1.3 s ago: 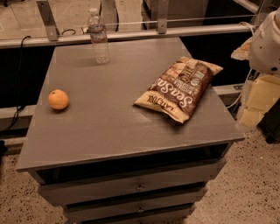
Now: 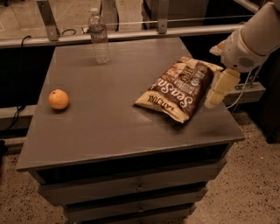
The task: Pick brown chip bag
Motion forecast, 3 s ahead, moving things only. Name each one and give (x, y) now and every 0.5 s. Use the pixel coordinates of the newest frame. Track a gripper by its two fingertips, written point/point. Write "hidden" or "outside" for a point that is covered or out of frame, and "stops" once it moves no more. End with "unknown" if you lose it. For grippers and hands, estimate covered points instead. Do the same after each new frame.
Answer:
brown chip bag: (178, 88) (178, 88) (177, 87) (174, 86) (171, 85) (163, 77) (154, 69)
robot gripper: (208, 106)/(210, 51) (196, 99)/(202, 51) (188, 90)/(195, 54) (183, 80)/(188, 59) (178, 71)/(181, 64) (172, 59)/(174, 53) (164, 49)/(167, 42)

